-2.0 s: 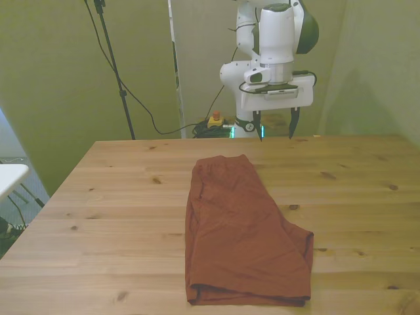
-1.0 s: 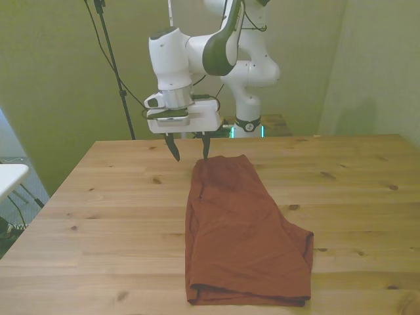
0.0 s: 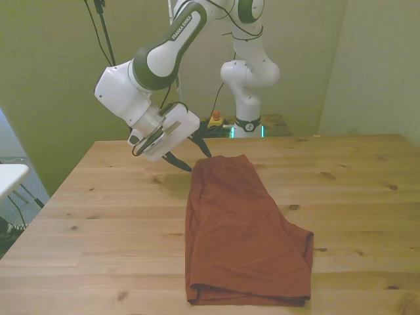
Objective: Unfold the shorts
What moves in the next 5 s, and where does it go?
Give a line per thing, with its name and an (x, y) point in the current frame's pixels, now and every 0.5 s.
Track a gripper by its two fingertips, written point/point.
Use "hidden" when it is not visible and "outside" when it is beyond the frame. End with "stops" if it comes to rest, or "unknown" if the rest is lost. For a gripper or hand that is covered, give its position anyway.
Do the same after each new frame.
rust-red shorts: (243, 237) (243, 237) (243, 236) (243, 236) (243, 235) (245, 233) (246, 232) (249, 231) (254, 227) (258, 224) (258, 224)
gripper: (191, 167)/(209, 155) (198, 169)/(217, 155) (204, 168)/(219, 156) (210, 163)/(217, 158) (218, 157)/(218, 157) (240, 148)/(240, 148) (264, 153)/(264, 153) (288, 150)/(288, 150) (303, 154)/(303, 154) (301, 155)/(308, 152) (294, 143)/(313, 138)

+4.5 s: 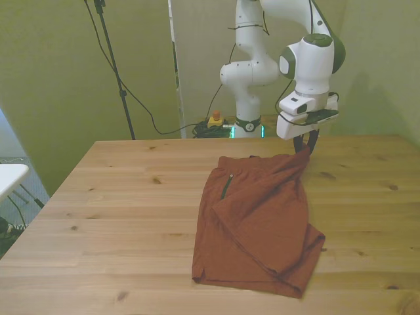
rust-red shorts: (258, 224) (258, 224) (258, 224) (258, 224) (258, 224) (258, 224) (258, 224) (258, 224) (259, 223) (270, 224) (293, 229)
gripper: (301, 155)/(308, 152) (294, 143)/(313, 138) (229, 177)/(259, 175) (212, 198)/(237, 200) (224, 204)/(247, 203) (228, 204)/(240, 203) (234, 205)/(235, 205) (260, 204)/(260, 204) (313, 203)/(313, 203) (359, 229)/(359, 229) (402, 240)/(402, 240)

